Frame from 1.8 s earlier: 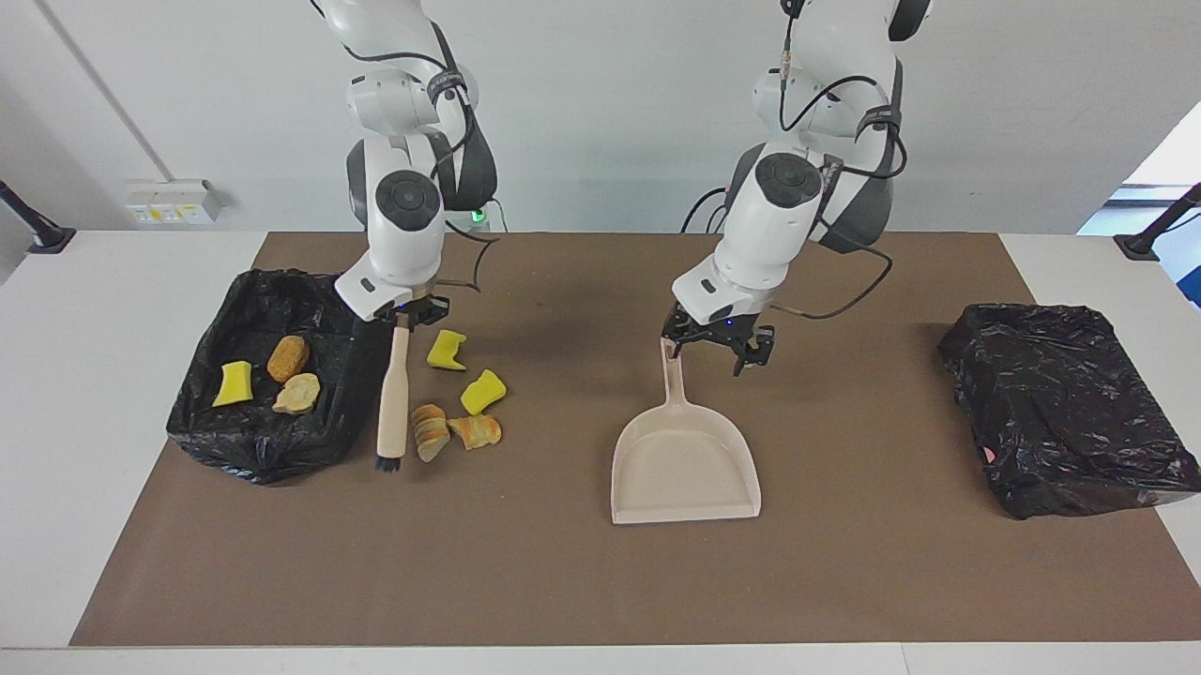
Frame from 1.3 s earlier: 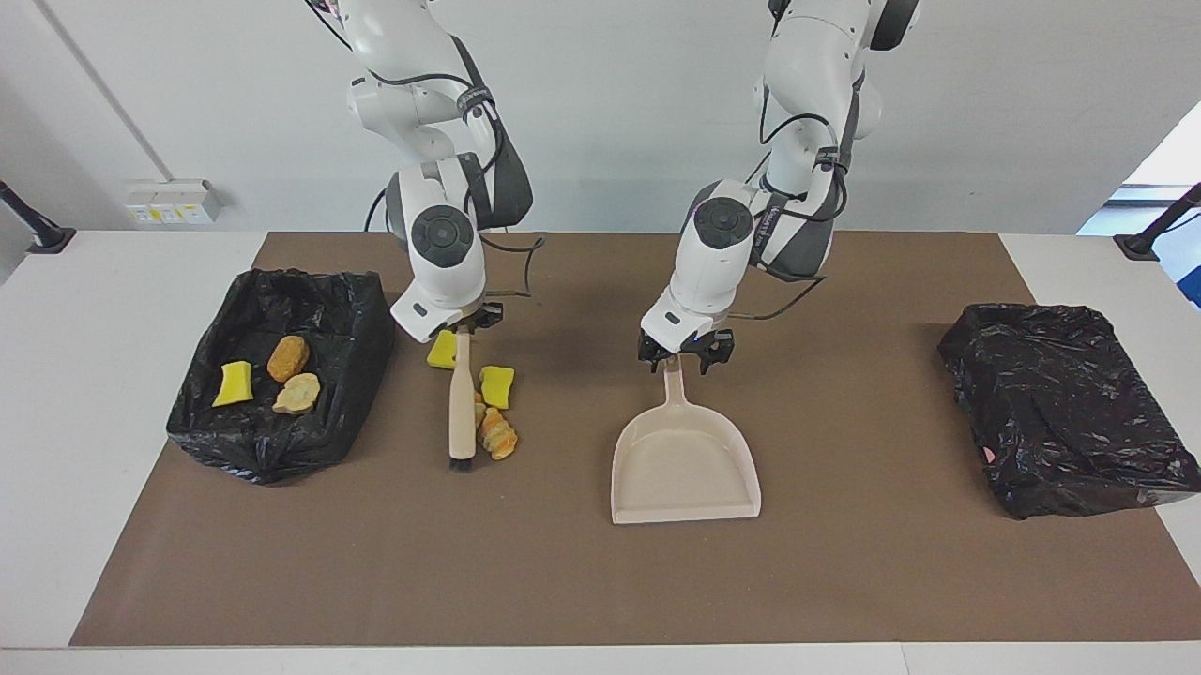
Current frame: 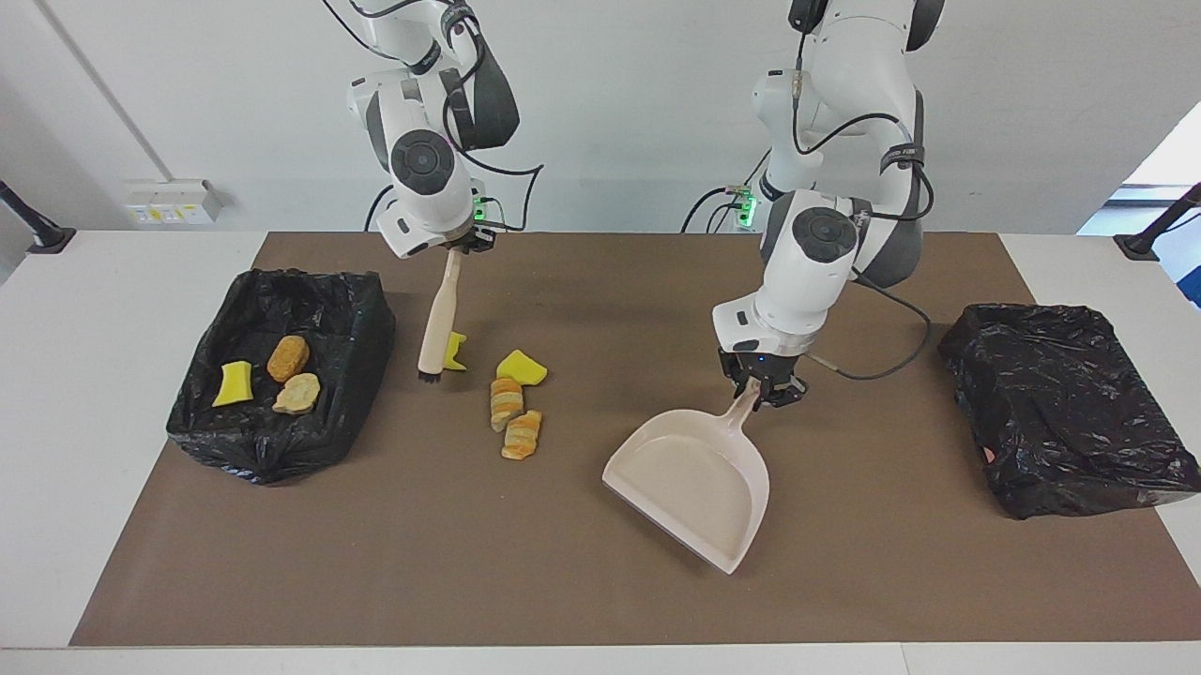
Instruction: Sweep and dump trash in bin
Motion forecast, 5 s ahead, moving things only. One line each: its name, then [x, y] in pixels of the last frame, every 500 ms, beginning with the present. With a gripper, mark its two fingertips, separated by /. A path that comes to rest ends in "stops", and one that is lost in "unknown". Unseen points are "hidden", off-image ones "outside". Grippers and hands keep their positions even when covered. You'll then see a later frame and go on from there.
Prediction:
beige hand brush: [439, 313] [433, 308] [483, 321] [491, 322] [463, 316] [478, 319] [542, 320] [550, 325] [521, 351] [502, 389] [510, 393]
beige dustpan: [692, 480] [674, 428] [635, 377] [628, 372] [626, 373] [623, 372] [607, 371] [606, 381] [614, 391] stops
yellow sponge: [447, 349] [447, 349] [493, 356] [510, 362] [507, 362] [511, 363] [565, 369] [595, 378] [595, 387] stops
yellow sponge: [522, 367] [522, 367] [534, 368] [552, 369] [552, 369] [552, 371] [589, 365] [625, 363] [632, 371] stops
small croissant: [507, 401] [507, 401] [507, 401] [507, 401] [507, 401] [508, 402] [518, 402] [524, 402] [525, 403] [526, 403] [539, 399]
robot's left gripper: [746, 380]/[759, 393] [732, 352]/[739, 366] [705, 338]/[709, 352] [701, 342]/[705, 356] [700, 342]/[703, 356] [691, 340]/[695, 354] [677, 344]/[680, 357] [679, 349]/[684, 363] [693, 345]/[700, 359] [694, 356]/[701, 371] [687, 359]/[693, 373]
robot's right gripper: [448, 244]/[462, 247] [457, 256]/[470, 258] [502, 257]/[515, 258] [469, 249]/[483, 251] [468, 255]/[481, 257] [504, 257]/[517, 258] [556, 259]/[568, 259] [551, 251]/[565, 251] [464, 299]/[478, 295] [456, 351]/[470, 346] [496, 324]/[510, 320]

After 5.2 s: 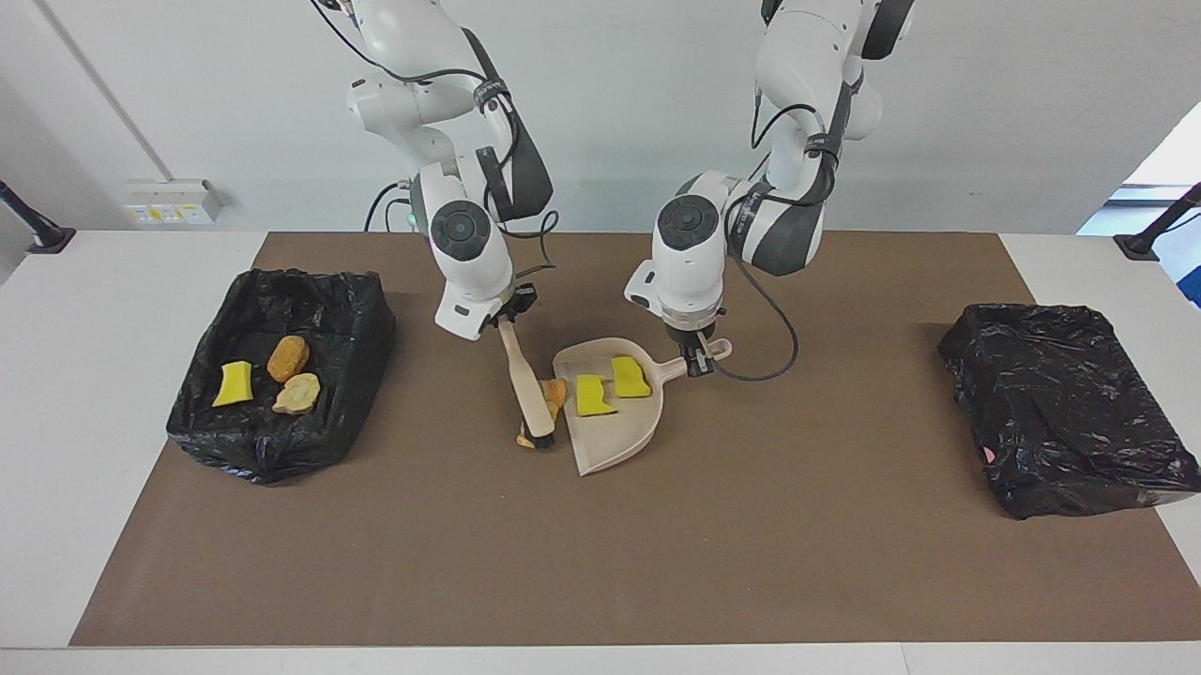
beige hand brush: [525, 381] [553, 351] [449, 373] [465, 395] [473, 401] [495, 394] [556, 374] [566, 350] [574, 298] [587, 275] [594, 284]
beige dustpan: [614, 399] [612, 399] [603, 399] [621, 403] [638, 409] [666, 423] [648, 404] [644, 401] [697, 394] [766, 383] [890, 363]
yellow sponge: [593, 396] [593, 394] [586, 392] [608, 399] [636, 410] [667, 423] [650, 405] [660, 414] [720, 407] [792, 397] [917, 379]
yellow sponge: [631, 377] [627, 382] [618, 383] [636, 388] [656, 392] [686, 403] [667, 383] [672, 388] [729, 377] [800, 365] [926, 348]
small croissant: [550, 396] [550, 405] [559, 370] [585, 377] [617, 392] [641, 410] [624, 394] [630, 399] [684, 393] [751, 383] [874, 362]
small croissant: [533, 427] [538, 422] [531, 416] [540, 418] [540, 418] [542, 418] [582, 400] [615, 387] [666, 377] [733, 365] [854, 344]
robot's left gripper: [688, 364]/[693, 378] [685, 376]/[689, 391] [680, 381]/[683, 396] [709, 394]/[713, 410] [742, 399]/[746, 414] [727, 375]/[732, 390] [718, 374]/[721, 388] [731, 387]/[735, 402] [778, 373]/[784, 390] [881, 355]/[888, 372] [1022, 345]/[1029, 363]
robot's right gripper: [529, 307]/[542, 303] [545, 283]/[559, 281] [437, 299]/[453, 296] [444, 336]/[458, 332] [457, 338]/[471, 333] [506, 322]/[518, 318] [575, 294]/[588, 291] [549, 284]/[562, 281] [548, 234]/[562, 233] [582, 214]/[596, 214] [585, 232]/[598, 231]

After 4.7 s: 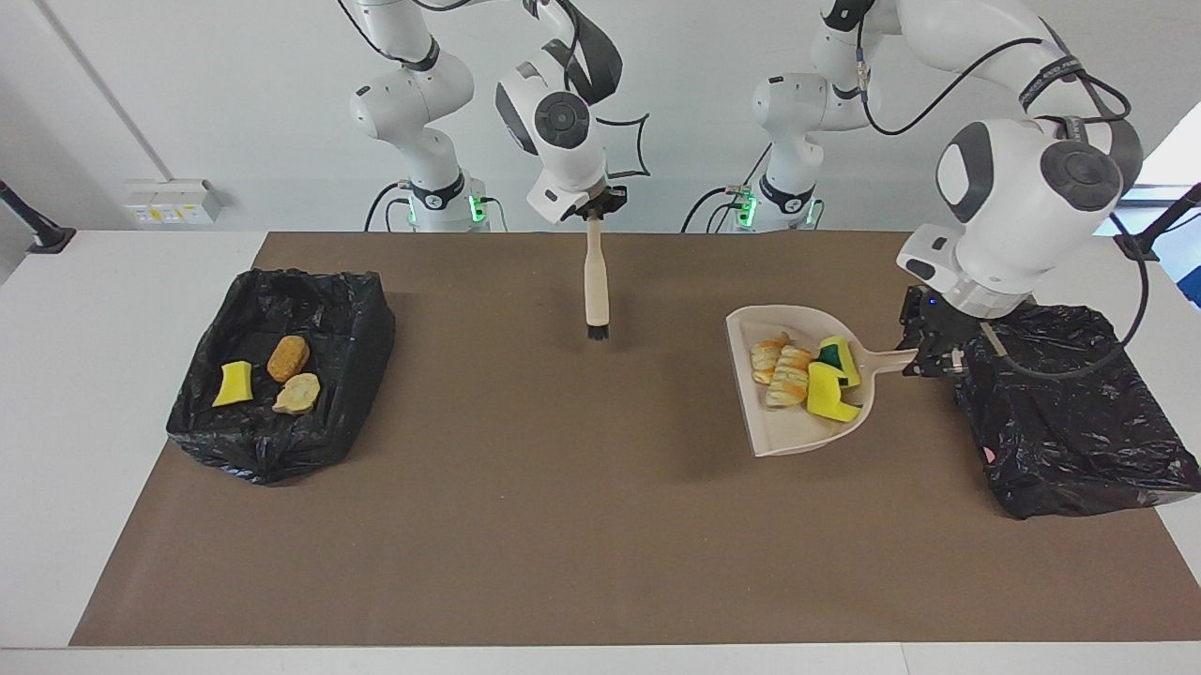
beige dustpan: [803, 377] [966, 351] [1087, 336] [1124, 352] [1149, 338] [1156, 322] [1128, 317] [1052, 322] [953, 328] [809, 376] [672, 420]
yellow sponge: [829, 392] [994, 368] [1118, 345] [1146, 356] [1076, 375] [1078, 391] [1098, 396] stops
yellow sponge: [839, 360] [1003, 338] [1125, 317] [1124, 331] [1070, 350] [1064, 364] stops
small croissant: [788, 377] [949, 349] [1065, 332] [1082, 359] [1036, 385] [1021, 392] stops
small croissant: [769, 358] [928, 332] [1043, 317] [1066, 340] [1023, 345] [1008, 347] stops
robot's left gripper: [939, 354]/[946, 371] [1088, 335]/[1097, 352] outside outside outside outside outside [1059, 299]/[1066, 317] [898, 325]/[906, 341] [781, 335]/[795, 346] [676, 344]/[692, 349]
robot's right gripper: [588, 221]/[601, 220] [587, 236]/[599, 236] [591, 239]/[603, 238] [583, 244]/[613, 242] [553, 274]/[600, 271] [482, 290]/[536, 292] [373, 274]/[434, 275] [266, 224]/[334, 228] [239, 190]/[307, 195] stops

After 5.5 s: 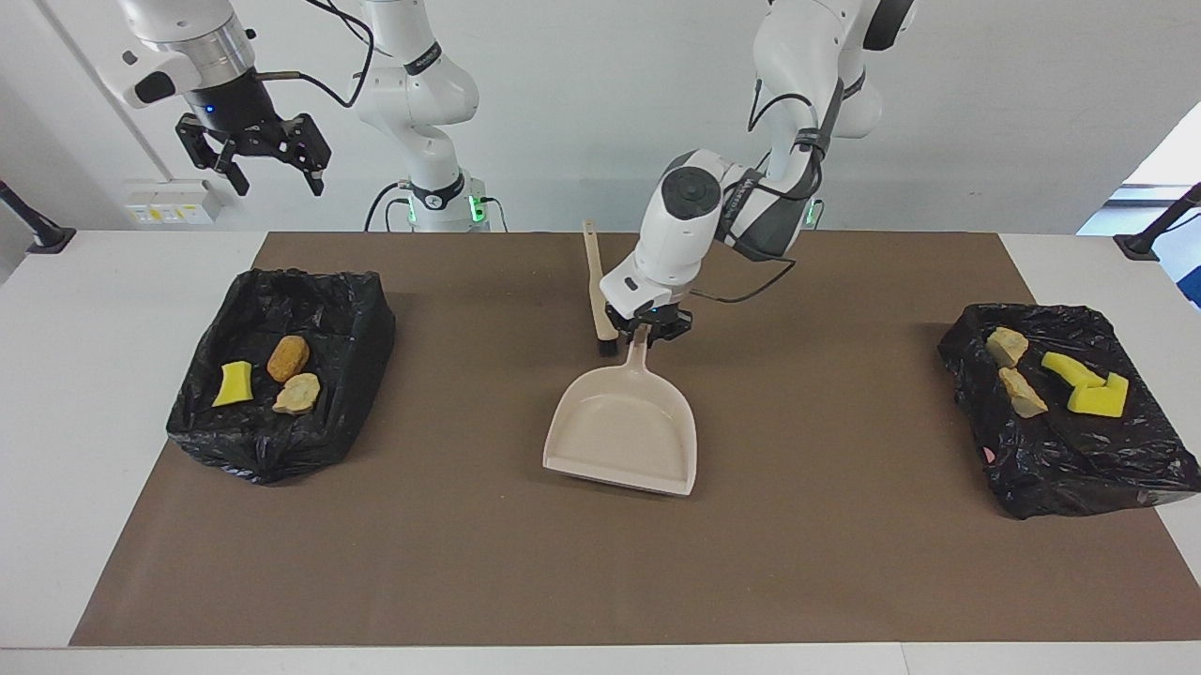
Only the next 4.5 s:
beige dustpan: [623, 422] [601, 442] stops
robot's left gripper: [589, 347]/[606, 348] [597, 368]/[625, 369] [638, 370]/[694, 369] [737, 371]/[797, 378] [823, 352]/[888, 358] [850, 339]/[915, 343] [928, 269]/[995, 267] [927, 236]/[994, 234] [922, 227]/[991, 228] [910, 225]/[979, 227]

